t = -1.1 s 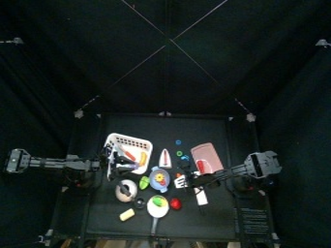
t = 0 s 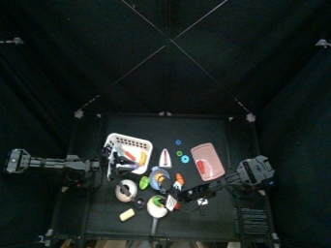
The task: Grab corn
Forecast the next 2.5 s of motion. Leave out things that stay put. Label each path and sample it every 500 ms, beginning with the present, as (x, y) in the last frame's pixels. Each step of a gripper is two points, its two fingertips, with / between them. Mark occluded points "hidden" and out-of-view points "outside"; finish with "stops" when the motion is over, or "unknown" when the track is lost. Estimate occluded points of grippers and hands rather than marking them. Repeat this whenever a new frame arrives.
robot's right gripper: (160, 201)/(164, 192) (158, 198)/(163, 188) (159, 203)/(164, 192) (157, 208)/(160, 197) (156, 211)/(159, 199) (157, 213)/(159, 201)

